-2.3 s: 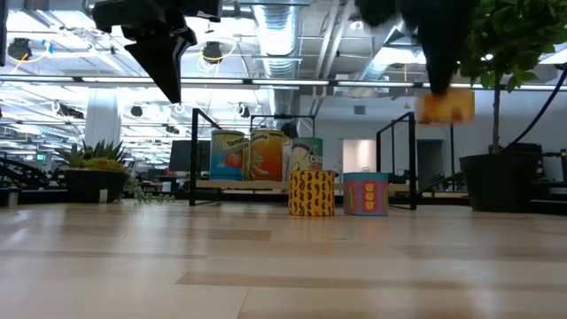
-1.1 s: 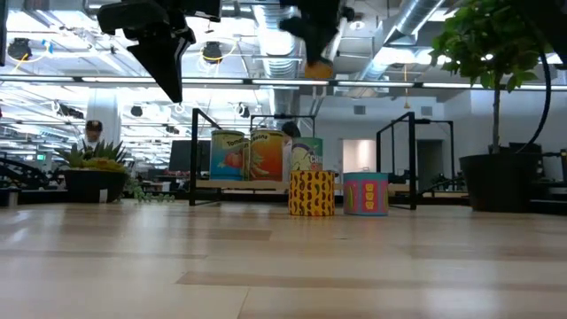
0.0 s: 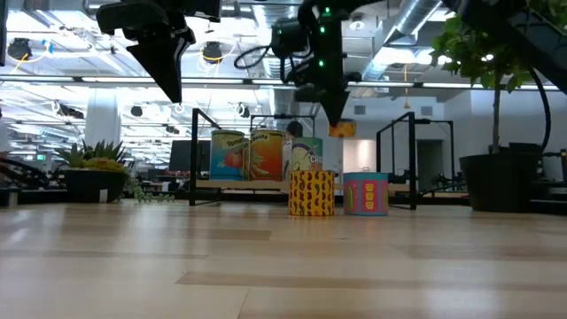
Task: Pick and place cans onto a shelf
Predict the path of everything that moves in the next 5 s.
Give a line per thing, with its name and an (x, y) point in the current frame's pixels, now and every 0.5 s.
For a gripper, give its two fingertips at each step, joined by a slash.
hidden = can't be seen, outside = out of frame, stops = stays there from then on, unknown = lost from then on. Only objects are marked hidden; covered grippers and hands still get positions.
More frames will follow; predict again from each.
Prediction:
small flat orange can: (342, 128) (350, 150) (357, 158) (358, 160) (357, 160) (356, 166) (354, 175) stops
robot's left gripper: (178, 102)/(178, 102) (179, 102)/(179, 102) (191, 99)/(191, 99) (191, 99)/(191, 99) (191, 99)/(191, 99) (189, 100)/(189, 100) (188, 100)/(188, 100) (190, 100)/(190, 100) (185, 101)/(185, 101) (188, 100)/(188, 100) (198, 97)/(198, 97)
robot's right gripper: (334, 124)/(334, 124) (340, 145)/(340, 145) (345, 153)/(345, 153) (352, 153)/(352, 153) (350, 154)/(350, 154) (344, 155)/(350, 154) (340, 154)/(347, 153) (330, 124)/(334, 122) (345, 33)/(350, 34) outside (501, 163)/(502, 164)

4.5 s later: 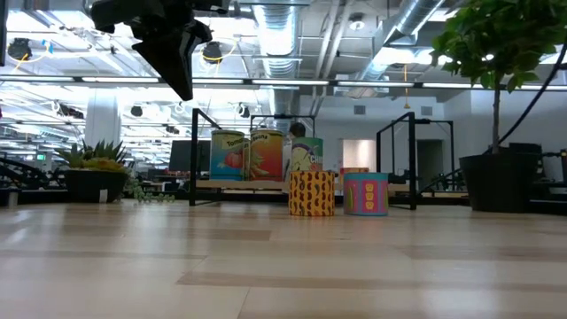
robot's left gripper: (188, 100)/(188, 100) (198, 97)/(198, 97) (216, 100)/(216, 100) (303, 90)/(303, 90) (355, 111)/(355, 111) (369, 149)/(369, 149) (360, 163)/(360, 163) (365, 153)/(365, 153) (351, 138)/(351, 138) (329, 133)/(329, 133) (313, 158)/(313, 158)
robot's right gripper: outside (501, 163)/(502, 164) (354, 187)/(355, 188) (415, 219)/(416, 221) (449, 223)/(450, 226) (464, 223)/(466, 225) (467, 223)/(468, 225) (466, 222)/(468, 225) (467, 224)/(469, 226) stops

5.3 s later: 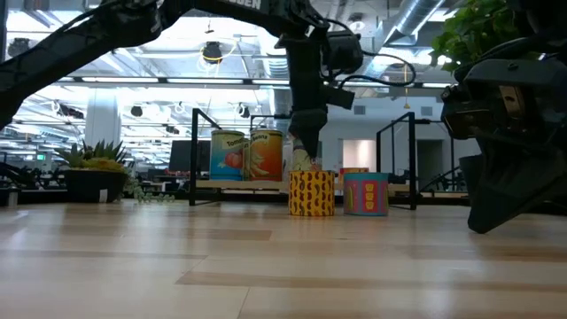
yellow bean-patterned can: (312, 193) (312, 193) (312, 193) (312, 193) (312, 193) (313, 193) (320, 193) (322, 183) (323, 171) (324, 159) (325, 160)
pink and blue can: (366, 193) (366, 193) (366, 193) (366, 193) (366, 193) (366, 193) (366, 193) (369, 193) (373, 194) (377, 194) (377, 194)
robot's left gripper: (313, 158)/(313, 158) (302, 159)/(302, 159) (305, 156)/(305, 156) (332, 134)/(332, 134) (285, 125)/(285, 125) (306, 142)/(303, 139) (304, 182)/(299, 184) (321, 182)/(320, 183) (329, 133)/(329, 133) (321, 145)/(321, 145) (321, 154)/(321, 154)
robot's right gripper: (470, 227)/(471, 229) (470, 227)/(472, 229) (470, 227)/(472, 229) (471, 228)/(473, 230) (474, 229)/(476, 232) (481, 231)/(483, 234) stops

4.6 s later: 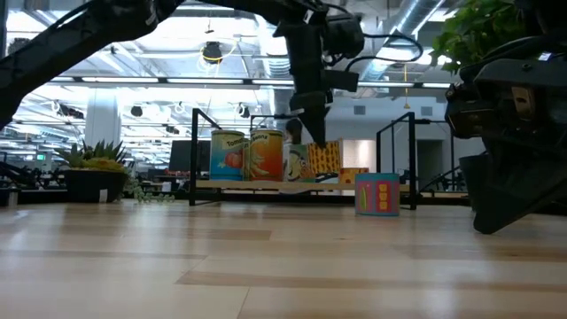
yellow bean-patterned can: (324, 157) (326, 161) (327, 166) (328, 167) stops
robot's left gripper: (322, 147)/(322, 147) (323, 154)/(323, 154) (325, 151)/(324, 153) (331, 125)/(329, 123) (326, 161)/(323, 164) (327, 165)/(324, 169) (331, 161)/(330, 165) (332, 160)/(331, 164) (332, 157)/(332, 162) (358, 148)/(356, 151) (362, 163)/(362, 163)

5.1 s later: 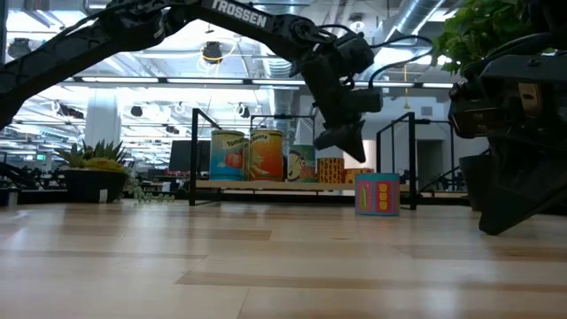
robot's left gripper: (363, 162)/(363, 162) (354, 166)/(354, 166) (354, 167)/(354, 167) (355, 185)/(355, 185) (357, 177)/(357, 177) (363, 173)/(363, 173) (364, 164)/(364, 164) (349, 102)/(349, 102) (357, 152)/(352, 151) (373, 167)/(361, 170) (367, 186)/(366, 187)
robot's right gripper: (488, 231)/(490, 234) (488, 231)/(490, 234) (488, 231)/(490, 234) (489, 231)/(491, 234) (491, 232)/(492, 234) (491, 232)/(492, 234) (491, 232)/(492, 234) (491, 232)/(493, 234) (523, 237)/(525, 240) outside outside

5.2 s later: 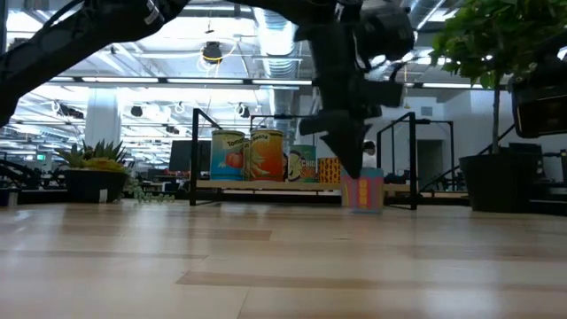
pink and blue can: (362, 190) (352, 176) (343, 162) (337, 157) (338, 164) stops
robot's left gripper: (356, 176)/(355, 176) (341, 136)/(341, 136) (337, 144)/(337, 144) (333, 145)/(332, 146) (342, 137)/(342, 139) (342, 142)/(342, 143) (342, 149)/(342, 149) (341, 152)/(341, 153) (339, 154)/(339, 155) stops

